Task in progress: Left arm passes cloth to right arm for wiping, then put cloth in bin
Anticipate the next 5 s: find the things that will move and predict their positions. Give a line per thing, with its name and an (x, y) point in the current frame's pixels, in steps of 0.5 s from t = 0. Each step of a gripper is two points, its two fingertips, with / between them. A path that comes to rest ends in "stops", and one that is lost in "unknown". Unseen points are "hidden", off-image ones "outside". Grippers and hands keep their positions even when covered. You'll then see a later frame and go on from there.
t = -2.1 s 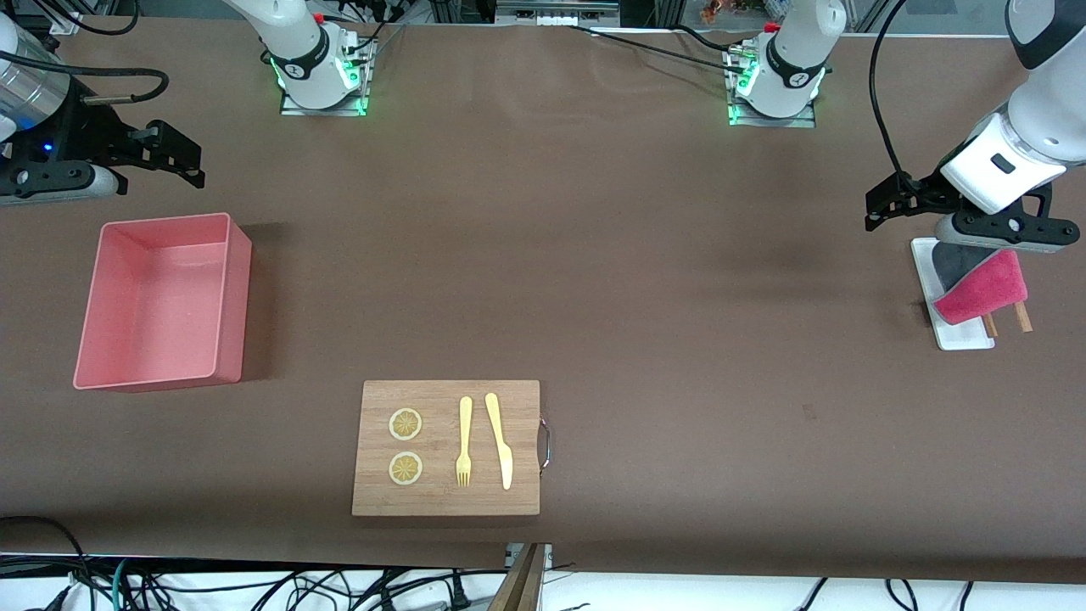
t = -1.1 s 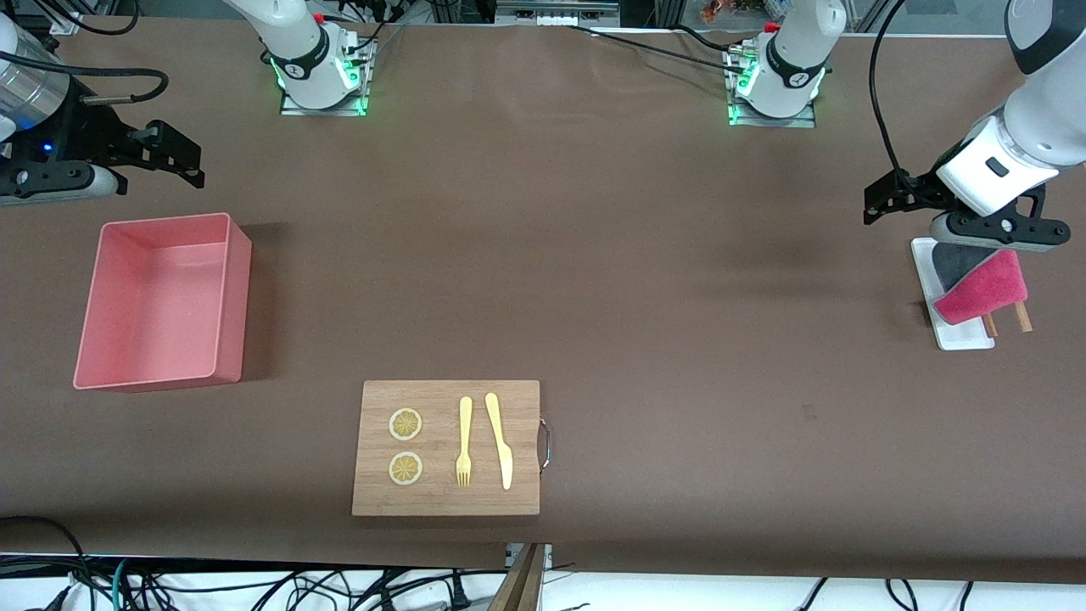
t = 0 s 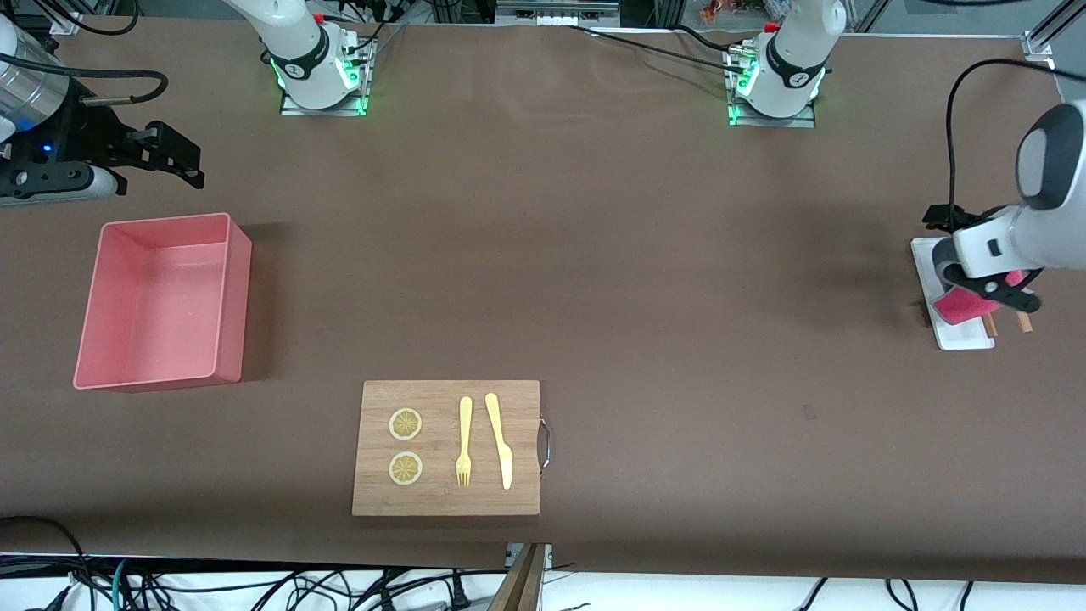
pink and grey cloth: (979, 282) (979, 282) (979, 282) (979, 282) (979, 282) (979, 282) (969, 295) (842, 327) (753, 287) (643, 279) (564, 288)
robot's left gripper: (934, 223)/(989, 245) (932, 261)/(963, 301) (933, 299)/(955, 343) (950, 292)/(971, 334) (951, 298)/(963, 322) (960, 309)/(960, 310) (945, 308)/(946, 309) (869, 295)/(870, 296) (741, 243)/(742, 244) (650, 259)/(651, 260) (548, 269)/(550, 270)
robot's right gripper: (127, 188)/(197, 183) (126, 188)/(197, 183) (125, 188)/(196, 183) (125, 188)/(195, 183) (125, 188)/(195, 183) (123, 192)/(193, 187) (145, 212)/(211, 208) (188, 217)/(243, 187) (245, 239)/(264, 178) (326, 283)/(323, 217) (430, 323)/(425, 259)

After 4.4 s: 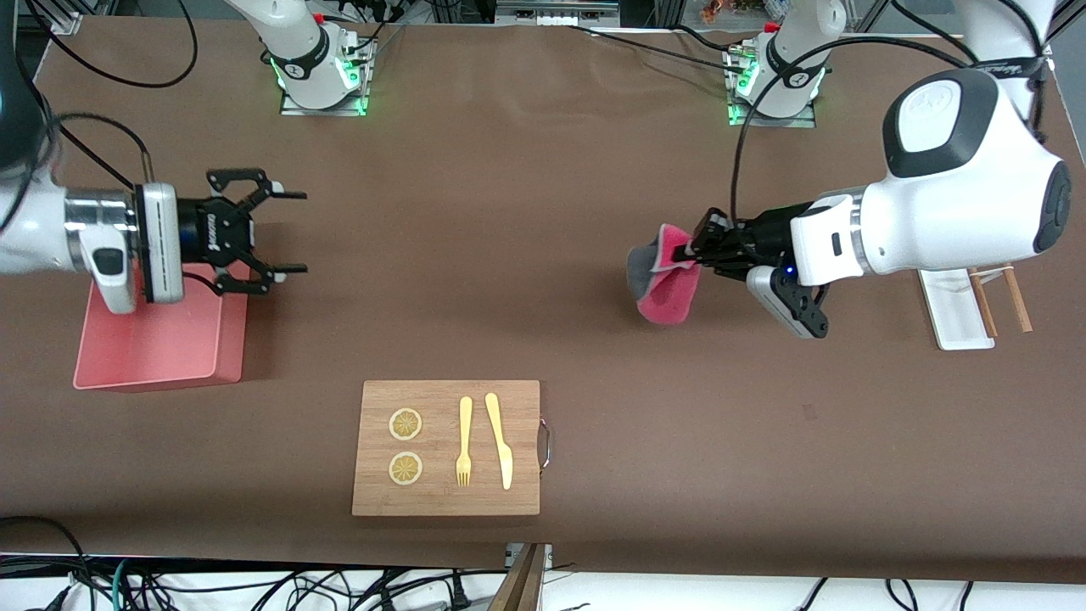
pink and grey cloth: (663, 277) (584, 286) (540, 286) (526, 279) (516, 274) (520, 276) (510, 289) (475, 315) (404, 318) (333, 303) (304, 299)
robot's left gripper: (674, 254)/(675, 255) (576, 268)/(577, 269) (508, 265)/(509, 265) (499, 256)/(500, 257) (484, 240)/(485, 241) (484, 240)/(485, 241) (483, 240)/(486, 242) (475, 225)/(503, 249) (529, 239)/(568, 269) (654, 265)/(700, 289) (773, 249)/(833, 270)
robot's right gripper: (307, 266)/(307, 199) (398, 322)/(393, 257) (469, 316)/(463, 254) (478, 325)/(477, 262) (499, 328)/(499, 268) (506, 307)/(506, 294) (504, 303)/(504, 302) (461, 325)/(461, 323) (369, 296)/(369, 294) (285, 252)/(285, 251) (241, 244)/(242, 243)

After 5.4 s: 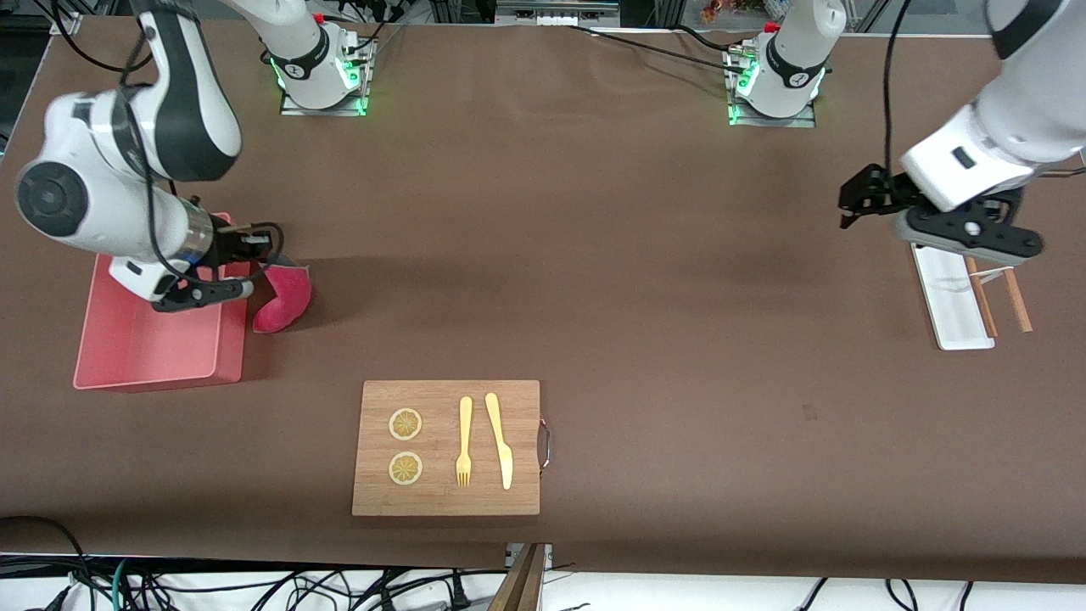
pink and grey cloth: (282, 297) (322, 306) (394, 300) (457, 291) (457, 296) (384, 309) (315, 304) (258, 283) (202, 260) (146, 237) (133, 246)
robot's left gripper: (846, 223)/(915, 240) (885, 212)/(955, 224) (880, 208)/(949, 221) stops
robot's right gripper: (259, 258)/(260, 258) (335, 274)/(336, 274) (419, 260)/(420, 260) (493, 238)/(494, 238) (418, 265)/(419, 265) (312, 283)/(312, 283) (233, 286)/(234, 285) (185, 266)/(185, 265) (116, 214)/(117, 214) (56, 178)/(57, 177) (45, 189)/(46, 188)

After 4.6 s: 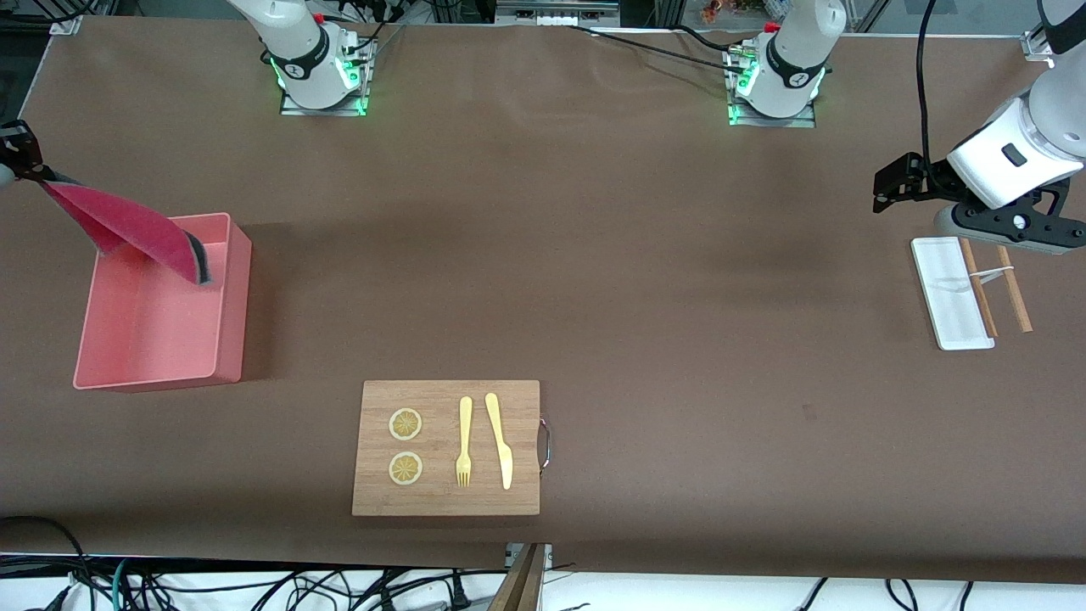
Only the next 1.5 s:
pink and grey cloth: (136, 233) (133, 249) (156, 266) (184, 285)
robot's right gripper: (49, 175)/(50, 175) (51, 199)/(52, 198) (95, 249)/(108, 245) (86, 253)/(140, 240)

